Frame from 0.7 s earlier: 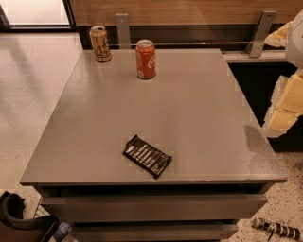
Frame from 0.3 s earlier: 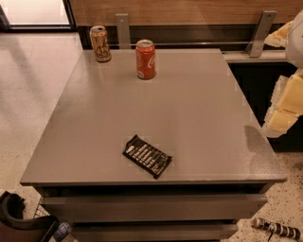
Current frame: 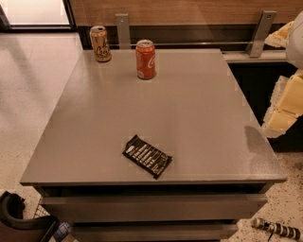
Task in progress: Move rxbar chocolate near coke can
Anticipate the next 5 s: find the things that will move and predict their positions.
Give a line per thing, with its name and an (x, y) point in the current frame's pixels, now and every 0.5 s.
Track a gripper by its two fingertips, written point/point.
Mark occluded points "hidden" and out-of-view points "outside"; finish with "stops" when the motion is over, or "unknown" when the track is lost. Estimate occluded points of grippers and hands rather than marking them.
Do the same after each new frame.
white two-finger robot gripper: (265, 42)/(267, 134) (269, 60)/(260, 151) (261, 82)/(243, 169) (242, 95)/(219, 178) (220, 81)/(191, 163) (212, 90)/(180, 169) (202, 100)/(165, 176) (192, 110)/(152, 182) (183, 123)/(147, 190) (171, 136)/(144, 187) (162, 143)/(145, 175)

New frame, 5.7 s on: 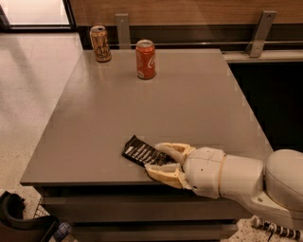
black rxbar chocolate bar: (146, 155) (149, 150) (156, 136) (175, 101) (187, 76) (188, 64) (181, 60) (180, 68) (179, 72) (178, 75) (178, 84)
white two-finger robot gripper: (156, 147)/(146, 167) (159, 142)/(149, 162) (167, 128)/(158, 147) (186, 93)/(177, 109) (198, 69)/(189, 82) (199, 58)/(190, 68) (192, 53)/(183, 63) (189, 63)/(181, 72) (188, 67)/(181, 76) (190, 64)/(178, 80) (200, 58)/(174, 92)

